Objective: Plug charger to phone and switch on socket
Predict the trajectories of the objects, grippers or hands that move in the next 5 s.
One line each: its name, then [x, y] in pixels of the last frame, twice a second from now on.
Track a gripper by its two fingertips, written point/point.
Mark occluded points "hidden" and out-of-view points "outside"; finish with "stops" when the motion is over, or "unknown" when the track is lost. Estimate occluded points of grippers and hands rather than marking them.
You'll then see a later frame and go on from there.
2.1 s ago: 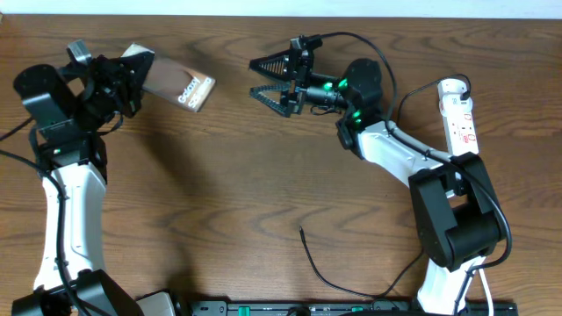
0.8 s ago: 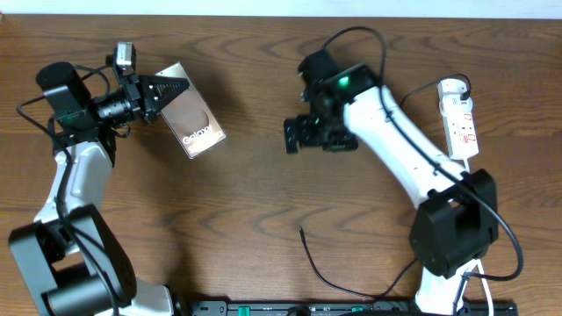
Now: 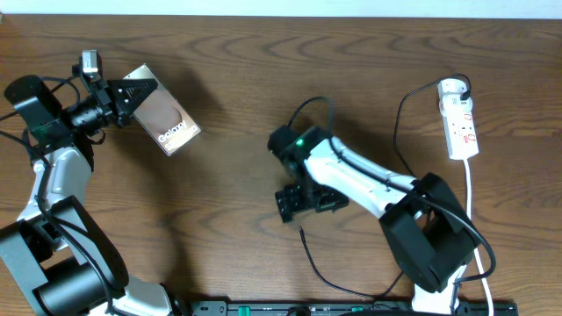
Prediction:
Galaxy smartphone: [160, 110] [160, 110] [160, 110] [160, 110] [160, 110] [160, 110] [160, 110] [160, 110] [160, 110] [162, 110] [203, 113]
black charger cable: [420, 255] [420, 255] [420, 255] [420, 255] [420, 255] [420, 255] [420, 255] [420, 255] [413, 239] [414, 216] [413, 213]
robot's left gripper: [155, 84]/[155, 84] [155, 84]/[155, 84] [155, 84]/[155, 84] [155, 84]/[155, 84] [155, 84]/[155, 84] [155, 84]/[155, 84] [155, 84]/[155, 84] [155, 84]/[155, 84] [155, 84]/[155, 84] [158, 84]/[158, 83] [209, 88]/[209, 87]
robot's right gripper: [292, 221]/[332, 211] [293, 242]/[331, 232] [302, 239]/[315, 236] [301, 244]/[309, 242] [302, 244]/[308, 243] [302, 244]/[308, 242] [302, 243]/[308, 241] [305, 241]/[305, 241] [298, 207]/[298, 207] [303, 154]/[303, 154] [284, 181]/[284, 181]

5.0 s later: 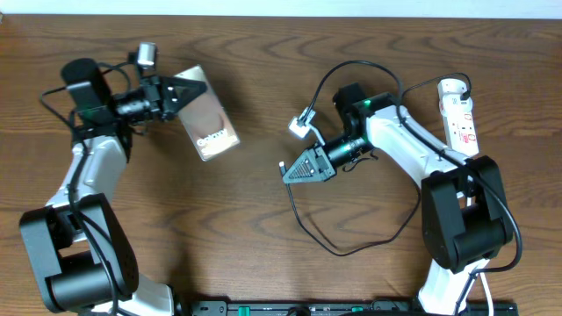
Galaxy smartphone: [203, 113] [235, 121] [235, 121] [235, 121] [235, 121] stops
black charger cable: [413, 213] [409, 213] [403, 212] [396, 211] [390, 210] [389, 206] [387, 206] stops
robot's left gripper: [209, 88]/[209, 87] [240, 95]/[240, 95] [240, 95]/[240, 95] stops
robot's right gripper: [284, 181]/[284, 181] [276, 188]/[276, 188] [269, 186]/[269, 186] [261, 185]/[261, 185] [259, 183]/[259, 183] [257, 180]/[257, 180] [254, 179]/[254, 179] stops

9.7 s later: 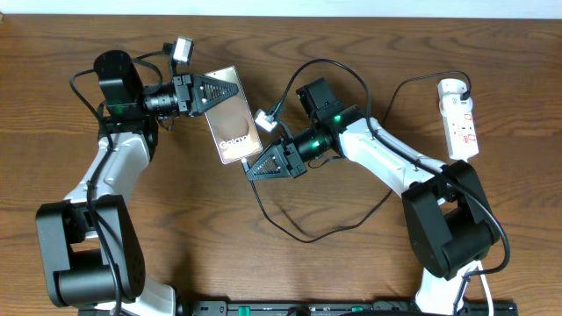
robot's right gripper: [248, 176]/[248, 176] [250, 173]/[250, 173] [250, 173]/[250, 173] [250, 172]/[250, 172] [250, 173]/[250, 173] [249, 173]/[249, 173] [249, 173]/[249, 173] [249, 173]/[249, 173] [248, 173]/[248, 173] [247, 171]/[247, 171] [244, 165]/[244, 165]

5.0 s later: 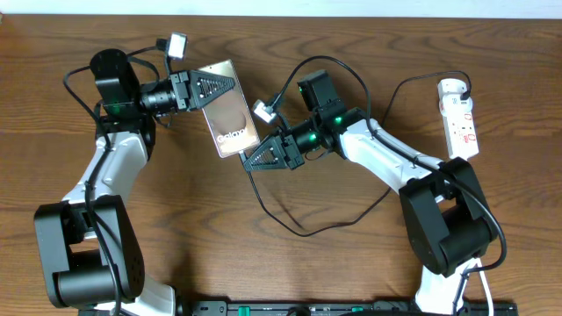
Galaxy smartphone: [227, 109] [224, 104] [223, 101] [224, 100] [235, 114] [234, 114] [229, 111] [224, 110] [219, 110] [208, 109] [200, 109]
black charger cable: [378, 201] [376, 200] [375, 199] [374, 198] [373, 198] [373, 198] [372, 198] [371, 199] [369, 199] [363, 198] [358, 197]
robot's left gripper: [233, 84]/[233, 83] [231, 79]/[231, 79] [231, 77]/[231, 76] [232, 77]/[233, 77] [246, 90]/[246, 90] [245, 90]/[245, 90] [241, 86]/[242, 86] [234, 85]/[234, 85] [228, 85]/[228, 85] [205, 83]/[205, 83] [205, 83]/[205, 83]
robot's right gripper: [244, 165]/[244, 165] [242, 160]/[242, 160] [242, 157]/[242, 157] [248, 149]/[248, 149] [246, 143]/[246, 143] [247, 145]/[245, 142] [251, 150]/[242, 136] [252, 150]/[242, 136] [252, 150]/[242, 137] [252, 150]/[242, 136] [247, 150]/[251, 142]

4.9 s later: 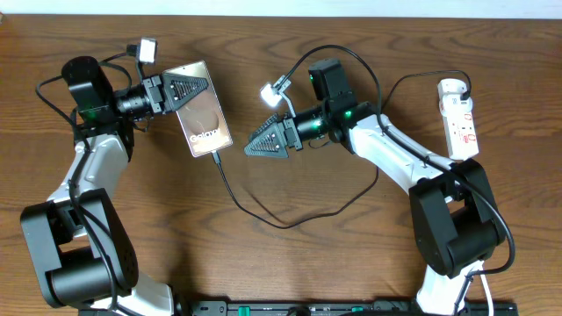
Galaxy smartphone: [199, 109] [201, 109] [203, 109] [205, 110] [209, 110] [211, 111] [210, 111] [210, 110] [209, 109] [208, 108] [214, 111]
robot's left gripper: [205, 83]/[205, 83] [210, 84]/[210, 84] [210, 84]/[210, 84] [216, 85]/[216, 85] [219, 85]/[220, 85] stops
robot's right gripper: [246, 150]/[250, 140] [234, 163]/[235, 160] [230, 169]/[231, 166] [228, 171]/[228, 168] [228, 170]/[228, 168] [227, 170]/[228, 168] [227, 169]/[227, 169] [227, 169]/[227, 169] [227, 167]/[227, 167] [226, 165]/[226, 165] [230, 158]/[230, 158]

